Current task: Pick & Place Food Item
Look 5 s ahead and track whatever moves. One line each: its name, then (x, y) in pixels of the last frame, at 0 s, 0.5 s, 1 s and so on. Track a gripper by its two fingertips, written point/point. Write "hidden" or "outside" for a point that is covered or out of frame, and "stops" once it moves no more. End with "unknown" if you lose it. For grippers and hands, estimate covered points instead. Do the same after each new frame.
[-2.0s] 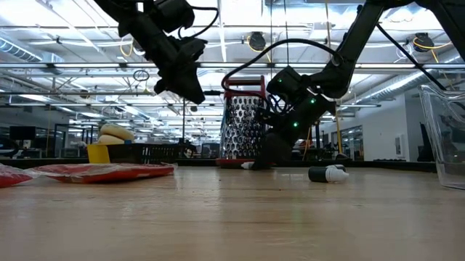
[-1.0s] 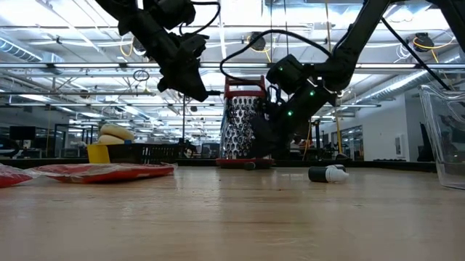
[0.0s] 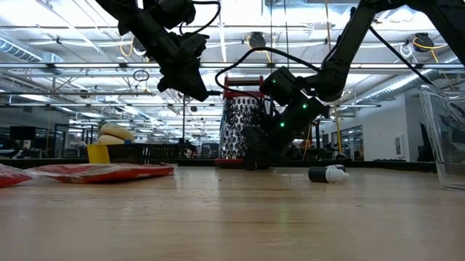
small dark bottle with white cap: (250, 166) (250, 166) (250, 166) (250, 166) (247, 130) (245, 68) (247, 50) (247, 44) (247, 42) (246, 41) (243, 40)
robot's left gripper: (204, 100)/(207, 97) (204, 99)/(207, 97) (204, 99)/(207, 97) (204, 99)/(207, 97) (205, 99)/(208, 96) (236, 59)/(237, 53) (240, 55)/(243, 44) (243, 46)/(245, 39) (245, 41)/(245, 39) (250, 38)/(252, 24) (237, 56)/(239, 45)
robot's right gripper: (259, 168)/(268, 167) (264, 173)/(273, 172) (265, 175)/(273, 174) (266, 176)/(268, 176) (250, 132)/(252, 134) (253, 64)/(253, 66) (251, 48)/(251, 51) (250, 43)/(250, 46) stops

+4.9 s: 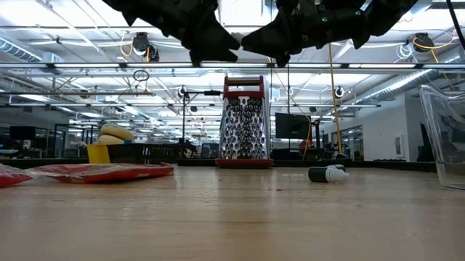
small dark bottle with white cap: (243, 40) (244, 40) (244, 40) (243, 42) (218, 61) (170, 103) (159, 136) (157, 148) (155, 154) hidden hidden
robot's left gripper: (237, 59)/(239, 48) (242, 47)/(241, 35) (244, 39)/(244, 28) (244, 36)/(244, 34) (229, 46)/(230, 43) (168, 101)/(170, 101) (162, 135)/(164, 135) (160, 152)/(163, 153) (161, 153)/(165, 153) (160, 153)/(166, 153) (161, 143)/(171, 144)
robot's right gripper: (250, 44)/(249, 47) (250, 43)/(249, 46) (250, 44)/(249, 47) (250, 44)/(249, 47) (262, 58)/(260, 65) (266, 63)/(264, 70) stops

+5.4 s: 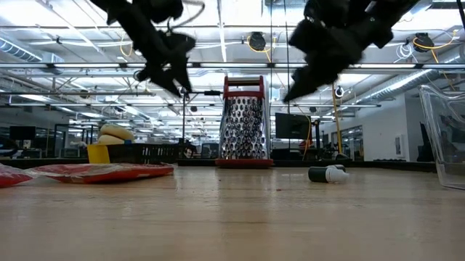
small dark bottle with white cap: (333, 170) (333, 170) (333, 170) (326, 167) (291, 117) (273, 80) (270, 68) (270, 66) (268, 65) (231, 82) (188, 109)
robot's left gripper: (181, 97)/(191, 93) (209, 70)/(217, 64) (211, 70)/(219, 64) (210, 71)/(219, 64) (217, 66)/(225, 58) (252, 61)/(255, 53) (266, 63)/(269, 55) (266, 62)/(268, 58) (266, 59)/(266, 57) (195, 67)/(196, 66) (134, 118)/(136, 118)
robot's right gripper: (294, 96)/(289, 100) (345, 148)/(333, 148) (347, 167)/(335, 163) (339, 165)/(336, 164) (295, 111)/(293, 111) (279, 75)/(278, 76) (278, 71)/(277, 72) (278, 71)/(277, 72) (279, 69)/(277, 70) (281, 73)/(278, 75) (281, 75)/(278, 77)

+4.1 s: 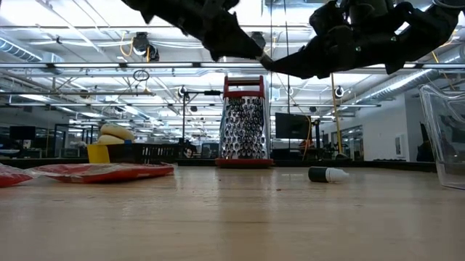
small dark bottle with white cap: (265, 61) (222, 88) (179, 115) (136, 141) hidden hidden hidden hidden hidden hidden hidden
robot's left gripper: (261, 55)/(261, 53) (177, 75)/(178, 74) (137, 126)/(139, 126) (136, 141)/(139, 141) (132, 155)/(135, 155) (139, 150)/(143, 149) (143, 145)/(147, 144) (145, 151)/(149, 151) (145, 156)/(150, 155) stops

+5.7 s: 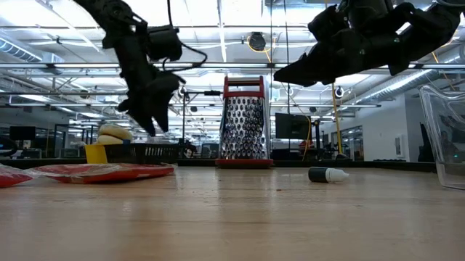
small dark bottle with white cap: (328, 175) (328, 175) (328, 175) (329, 175) (328, 174) (323, 174) (295, 149) (261, 74) (258, 67) stops
clear plastic container: (448, 137) (453, 135) (458, 132) (460, 122) (462, 116) stops
robot's left gripper: (154, 136)/(166, 132) (201, 97)/(210, 88) (221, 76)/(230, 64) (219, 77)/(229, 66) (220, 76)/(229, 66) (220, 76)/(230, 65) (222, 74)/(231, 63) (245, 54)/(248, 50) (256, 63)/(261, 60) (253, 68)/(256, 67) (256, 65)/(258, 64)
robot's right gripper: (282, 75)/(279, 77) (333, 119)/(319, 125) (364, 166)/(342, 168) (367, 157)/(343, 161) (349, 163)/(328, 159) (343, 171)/(331, 169) (308, 146)/(304, 144) (270, 80)/(269, 79) (267, 71)/(267, 71) stops

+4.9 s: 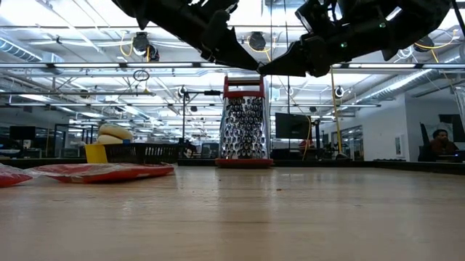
small dark bottle with white cap: (259, 67) (259, 67) (259, 67) (255, 66) (188, 87) (150, 114) (144, 133) (143, 142) (141, 148) hidden hidden
robot's left gripper: (256, 65)/(257, 64) (258, 60)/(261, 58) (256, 65)/(259, 63) (256, 64)/(257, 64) (189, 72)/(190, 72) (146, 111)/(149, 111) (141, 130)/(143, 130) (140, 137)/(143, 137) (141, 145)/(143, 146) (132, 153)/(135, 154) (136, 153)/(142, 154)

